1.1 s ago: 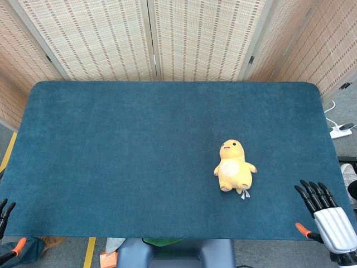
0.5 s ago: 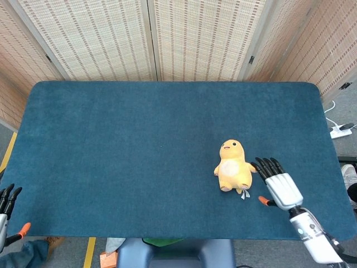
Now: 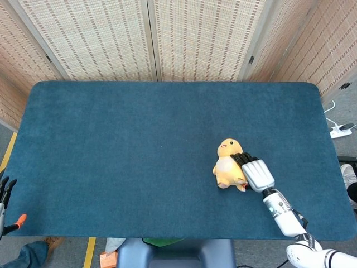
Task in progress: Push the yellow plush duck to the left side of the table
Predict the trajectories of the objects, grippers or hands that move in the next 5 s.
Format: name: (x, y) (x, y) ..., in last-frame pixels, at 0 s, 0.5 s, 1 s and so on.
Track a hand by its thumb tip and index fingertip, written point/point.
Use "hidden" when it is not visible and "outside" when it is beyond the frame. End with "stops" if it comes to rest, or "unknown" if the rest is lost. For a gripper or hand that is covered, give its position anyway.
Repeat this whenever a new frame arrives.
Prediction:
yellow plush duck: (230, 165) (176, 176) (158, 188) (159, 190) (159, 190) (159, 190) (155, 190) (133, 192) (95, 198) (88, 198) (90, 199)
left robot hand: (25, 216)/(16, 180) (19, 217)/(7, 182) (17, 220)/(5, 184) (45, 221)/(42, 185) (96, 219)/(104, 187) (149, 217)/(168, 189) (159, 214)/(177, 191) (139, 213)/(151, 198) (101, 218)/(112, 201) (86, 220)/(98, 192) (58, 226)/(59, 191)
right robot hand: (241, 183)/(231, 156) (189, 190)/(176, 171) (173, 203)/(154, 181) (215, 210)/(200, 178) (266, 219)/(261, 182) (306, 231)/(307, 191) (315, 235)/(319, 195) (309, 239)/(311, 198) (297, 241)/(296, 201) (291, 243)/(288, 204) (287, 243)/(283, 204)

